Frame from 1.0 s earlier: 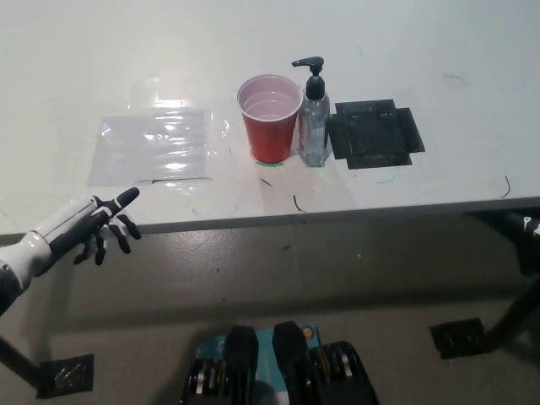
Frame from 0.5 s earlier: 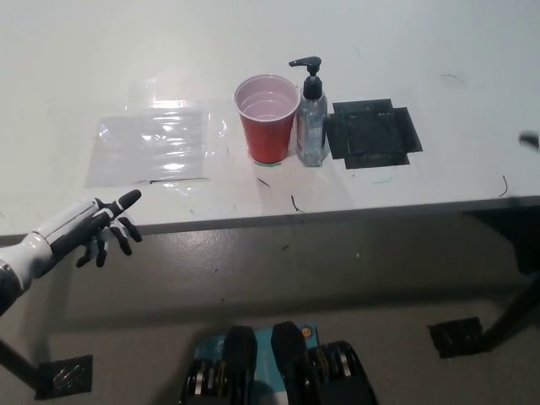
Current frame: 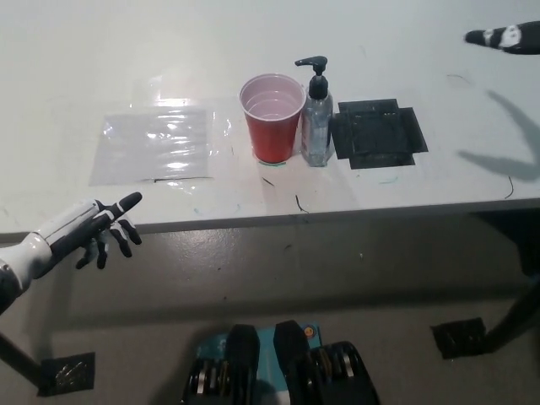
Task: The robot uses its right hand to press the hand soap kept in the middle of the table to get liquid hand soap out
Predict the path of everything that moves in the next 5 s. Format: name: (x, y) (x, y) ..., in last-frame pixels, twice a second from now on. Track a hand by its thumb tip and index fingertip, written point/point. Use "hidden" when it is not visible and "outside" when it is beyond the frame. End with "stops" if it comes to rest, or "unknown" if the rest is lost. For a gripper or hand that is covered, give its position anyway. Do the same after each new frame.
left hand: (140, 196)/(139, 243) (142, 197)/(141, 245) (143, 199)/(140, 246) (144, 194)/(141, 242) (147, 190)/(144, 238) (148, 190)/(144, 236) (148, 182)/(143, 230) (149, 168)/(144, 214) (157, 158)/(150, 205) (159, 152)/(151, 199) (160, 139)/(152, 187)
right hand: (467, 37)/(502, 0) (383, 61)/(388, 0) (345, 67)/(325, 0) (317, 93)/(282, 4) (297, 123)/(255, 31) (293, 139)/(249, 51) (301, 142)/(262, 55) (297, 147)/(259, 61) (289, 149)/(250, 62) (300, 142)/(262, 60) (293, 143)/(255, 61)

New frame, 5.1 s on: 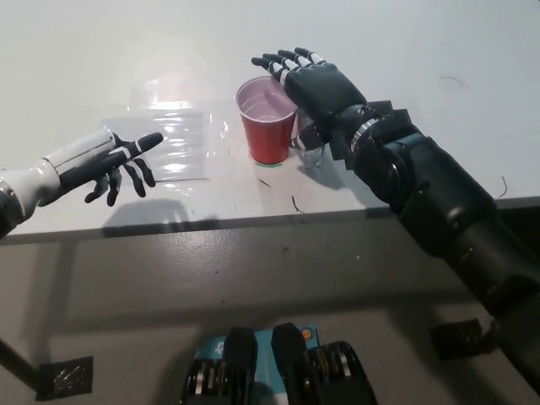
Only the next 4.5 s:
left hand: (160, 137)/(153, 185) (159, 138)/(152, 187) (155, 179)/(147, 227) (153, 197)/(145, 245) (145, 208)/(139, 256) (135, 212)/(131, 261) (130, 214)/(127, 263) (128, 211)/(126, 260) (128, 208)/(127, 257) (129, 208)/(129, 256)
right hand: (291, 143)/(253, 61) (289, 147)/(248, 64) (326, 127)/(273, 45) (296, 72)/(260, 7) (333, 34)/(311, 0) (411, 83)/(422, 11) (475, 180)/(512, 85) (500, 242)/(538, 211) (500, 253)/(538, 235) (502, 250)/(538, 232)

